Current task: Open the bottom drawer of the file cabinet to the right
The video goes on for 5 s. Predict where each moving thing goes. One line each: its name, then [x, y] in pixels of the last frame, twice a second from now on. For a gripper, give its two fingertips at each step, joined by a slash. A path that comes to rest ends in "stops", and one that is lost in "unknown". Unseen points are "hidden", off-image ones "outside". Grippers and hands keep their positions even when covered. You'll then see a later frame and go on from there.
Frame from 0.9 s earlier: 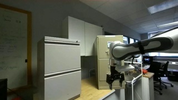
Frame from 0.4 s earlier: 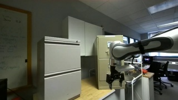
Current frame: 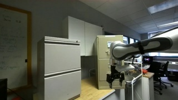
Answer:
beige file cabinet drawer: [111, 70] [111, 70] [111, 70] [111, 70] [111, 70] [111, 70] [111, 70] [111, 70] [111, 70] [113, 71] [114, 72]
gripper: [120, 86]/[111, 88] [120, 80]/[112, 80] [116, 74]/[109, 71] [114, 72]/[108, 68] [114, 74]/[110, 69] [116, 76]/[112, 70] [115, 79]/[111, 73] [113, 78]/[111, 75] [113, 76]/[112, 75] [114, 77]/[113, 76] [116, 79]/[115, 78]

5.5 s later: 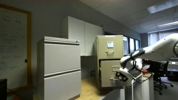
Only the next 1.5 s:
beige file cabinet drawer: [115, 74] [117, 75] [118, 76] [120, 77]
gripper: [119, 82]/[117, 80] [123, 86]/[121, 85] [130, 90]/[123, 87] [127, 78]/[119, 73]

